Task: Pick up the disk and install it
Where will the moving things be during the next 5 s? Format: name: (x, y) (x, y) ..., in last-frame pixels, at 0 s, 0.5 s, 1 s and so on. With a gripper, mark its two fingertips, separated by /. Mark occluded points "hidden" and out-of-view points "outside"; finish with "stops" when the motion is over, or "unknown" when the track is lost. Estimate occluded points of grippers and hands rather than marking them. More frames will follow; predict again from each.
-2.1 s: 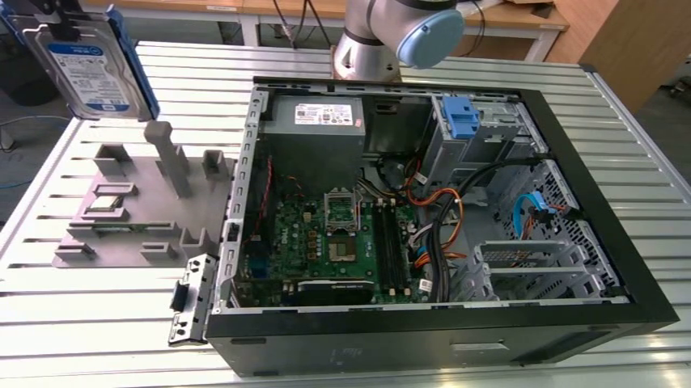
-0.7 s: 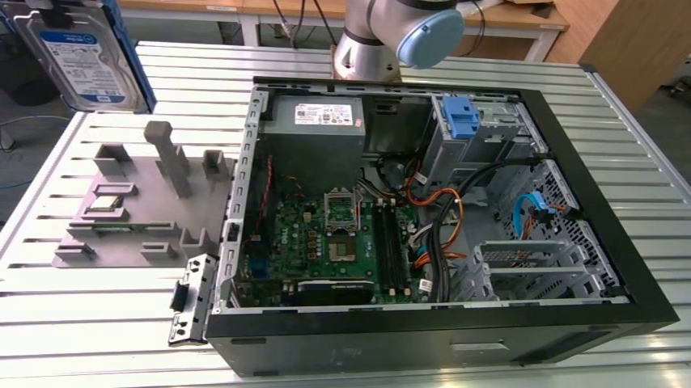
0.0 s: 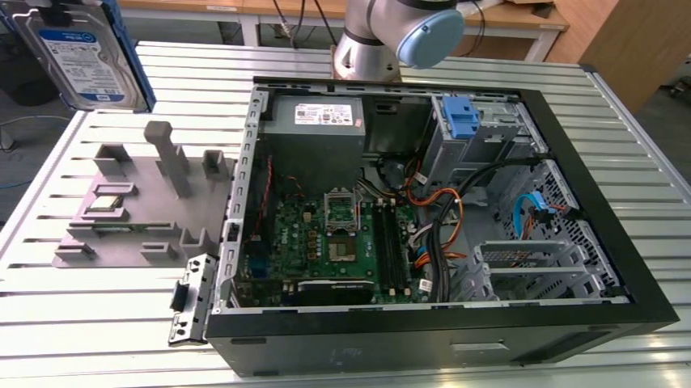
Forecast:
gripper: (71, 18)/(61, 30) (70, 17)/(61, 29) (69, 14)/(60, 27) (69, 13)/(59, 26) (68, 13)/(59, 25) (67, 11)/(58, 23) (67, 10)/(57, 23) (66, 8)/(56, 20) stops

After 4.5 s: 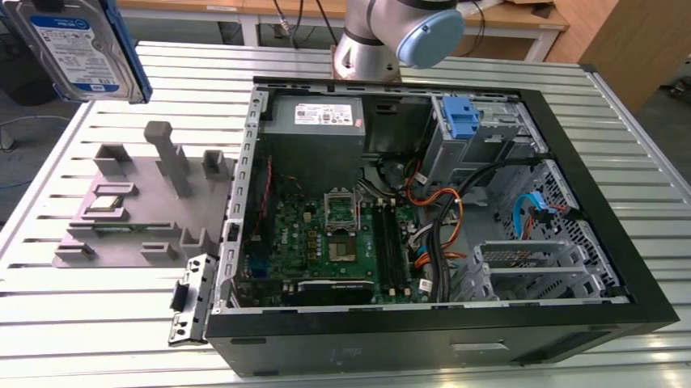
gripper: (64, 4)/(53, 16) (63, 3)/(53, 16) (64, 3)/(54, 16) (67, 4)/(57, 16) (72, 4)/(62, 16) (72, 4)/(62, 16) (71, 2)/(61, 14) outside/(58, 9) outside/(55, 3) stops

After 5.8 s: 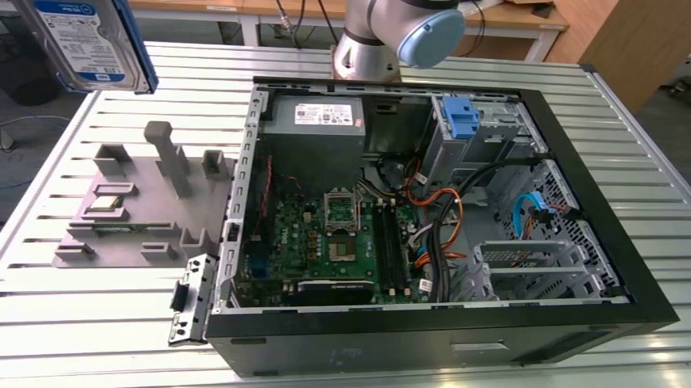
hard disk in blue caddy: (81, 32) (86, 32) (90, 32) (91, 32) (91, 31) (90, 28) (88, 26) stops
gripper: outside/(58, 0) outside/(62, 1) outside/(67, 1) outside/(70, 1) outside/(70, 0) outside outside stops

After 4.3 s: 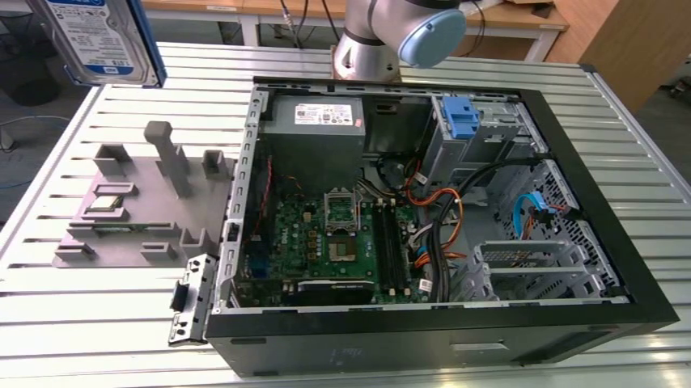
hard disk in blue caddy: (90, 24) (91, 23) (91, 22) (90, 19) (89, 16) (87, 14) (87, 12) (87, 12) (95, 13) (102, 13) (108, 13)

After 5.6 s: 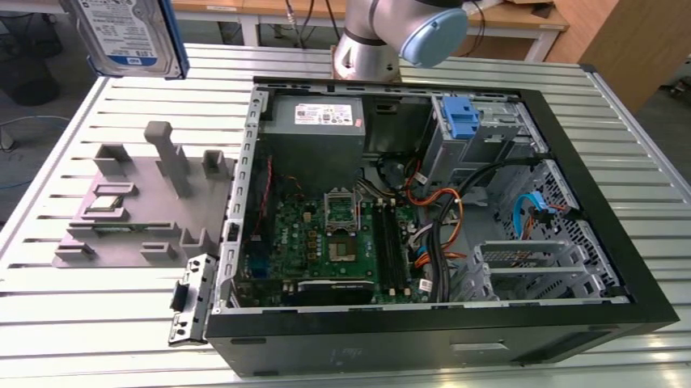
hard disk in blue caddy: (113, 13) (118, 13) (123, 13) (128, 13) (133, 14) (138, 14) (143, 14) (148, 14) (154, 14) (159, 14) (164, 14)

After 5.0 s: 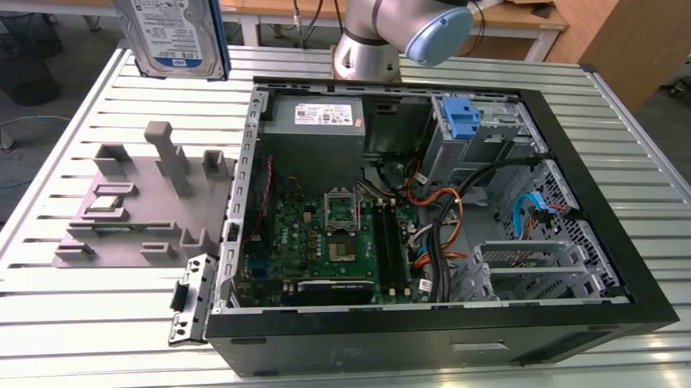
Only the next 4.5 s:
hard disk in blue caddy: (164, 14) (168, 15) (172, 15) (177, 15) (180, 15) (184, 15) (187, 15) (190, 15) (194, 16) (197, 16)

